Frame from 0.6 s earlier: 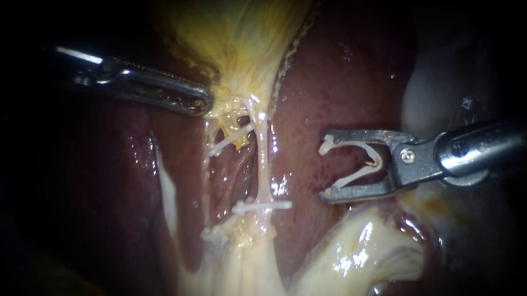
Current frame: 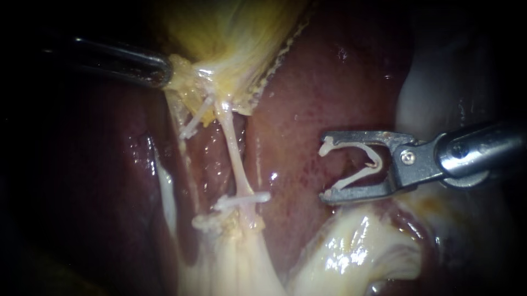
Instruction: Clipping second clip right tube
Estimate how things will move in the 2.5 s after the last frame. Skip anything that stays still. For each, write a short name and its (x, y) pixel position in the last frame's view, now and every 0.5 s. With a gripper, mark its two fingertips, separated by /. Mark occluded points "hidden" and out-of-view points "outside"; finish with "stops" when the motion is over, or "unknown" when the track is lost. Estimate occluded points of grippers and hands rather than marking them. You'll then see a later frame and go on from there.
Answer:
white surgical clip: (352, 163) (327, 164) (282, 166) (250, 179) (242, 190) (240, 197)
right gripper: (322, 137)/(320, 198) (297, 139)/(293, 195) (254, 147)/(245, 192) (223, 168)/(211, 209) (214, 181)/(200, 219) (207, 196)/(202, 212)

